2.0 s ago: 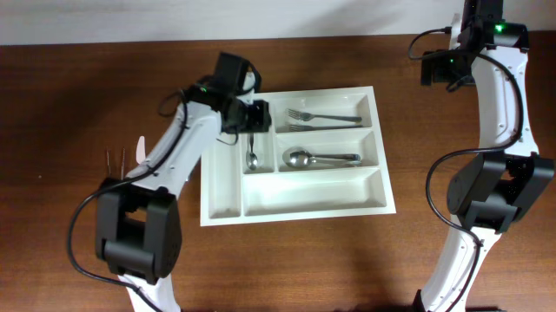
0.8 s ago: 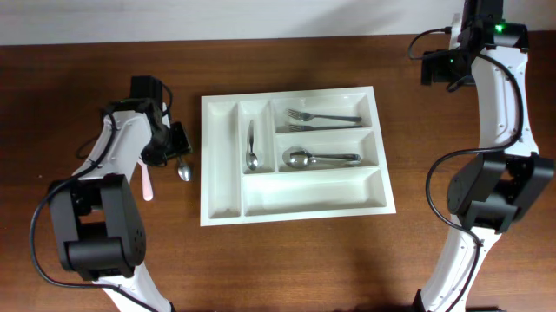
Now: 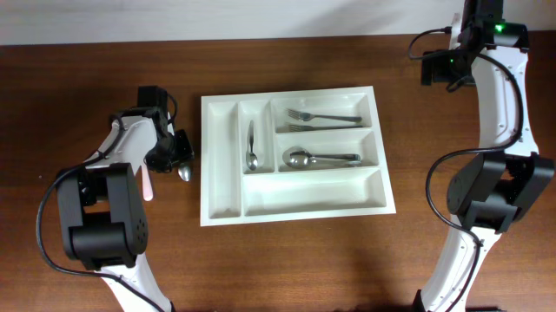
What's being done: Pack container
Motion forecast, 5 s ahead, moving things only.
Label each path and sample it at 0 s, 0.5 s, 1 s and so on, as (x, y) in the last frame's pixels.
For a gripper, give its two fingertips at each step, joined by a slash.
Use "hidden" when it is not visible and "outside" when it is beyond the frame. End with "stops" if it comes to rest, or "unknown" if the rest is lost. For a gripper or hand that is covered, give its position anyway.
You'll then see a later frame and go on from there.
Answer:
small metal teaspoon: (180, 160) (176, 149) (171, 134) hidden (260, 126) (261, 135) (261, 146) stops
robot's left gripper: (174, 166)/(190, 159) (183, 167)/(184, 166) (197, 92)/(197, 92) (260, 102)/(260, 102) (264, 123)/(269, 123) (224, 137)/(254, 135) (139, 127)/(178, 123) (141, 157)/(176, 153) (131, 174)/(163, 168) (137, 173)/(167, 166) (148, 171)/(162, 167)

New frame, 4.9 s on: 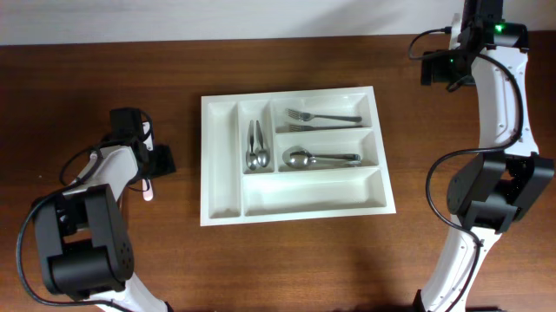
pale pink plastic knife: (144, 168) (153, 166) (146, 143) (194, 136) (214, 141) (222, 148) (228, 153) stops
metal tongs: (116, 192) (116, 192) (116, 192) (116, 192) (116, 192) (116, 192) (116, 192) (116, 192) (116, 192) (118, 192) (117, 166)
robot's left gripper: (143, 173)/(169, 166) (153, 170)/(157, 169) (145, 149)/(148, 148) (200, 135)/(204, 135) (207, 139)/(228, 137) (182, 151)/(212, 147) (116, 167)/(146, 158) (113, 173)/(132, 169) (117, 176)/(131, 173) (123, 185)/(130, 184) (123, 180)/(123, 180)

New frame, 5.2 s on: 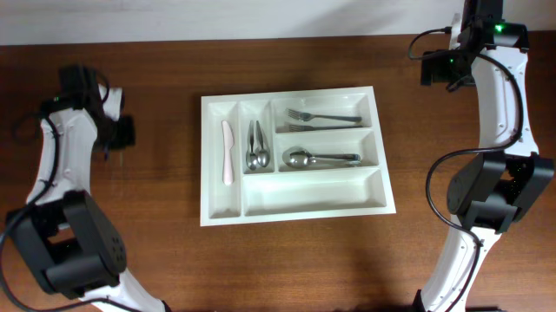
metal tongs: (115, 149) (224, 129) (294, 166) (298, 176) (303, 185) (307, 192) stops
robot's left gripper: (125, 141)/(125, 141) (249, 124)/(249, 124) (307, 167)/(307, 167) (313, 183)/(313, 183) (311, 168)/(317, 191) (214, 78)/(248, 91) (154, 82)/(198, 83) stops
robot's right gripper: (427, 76)/(470, 77) (427, 76)/(470, 77) (427, 76)/(470, 77) (427, 76)/(470, 77) (427, 76)/(470, 77) (427, 76)/(470, 77) (427, 76)/(470, 77) (427, 76)/(470, 77) (427, 76)/(470, 77) (478, 19)/(541, 22) (540, 87)/outside

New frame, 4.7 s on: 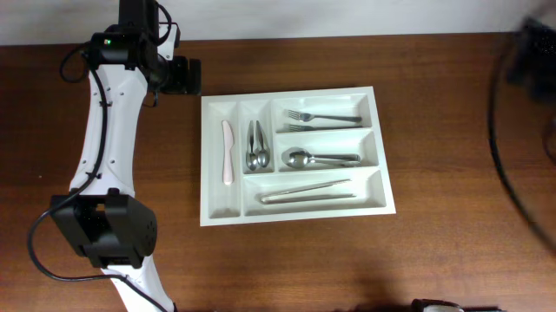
robot's left gripper: (154, 83)/(198, 83) (154, 83)/(198, 83) (154, 83)/(198, 83) (154, 83)/(198, 83) (154, 83)/(198, 83) (154, 83)/(198, 83) (154, 83)/(198, 83) (154, 83)/(198, 83) (143, 54)/(198, 59) (10, 168)/(110, 185) (52, 223)/(131, 223)
robot's right gripper: (528, 24)/outside outside (447, 170)/(499, 179) (423, 177)/(467, 187) (418, 181)/(461, 190) (399, 187)/(449, 185) (392, 191)/(441, 186) stops

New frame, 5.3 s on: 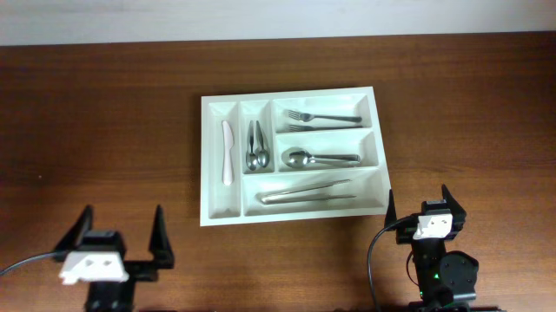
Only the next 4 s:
robot's left gripper: (95, 203)/(160, 203) (134, 188)/(187, 191) (142, 192)/(191, 194) (131, 196)/(181, 194) (132, 201)/(180, 198) stops

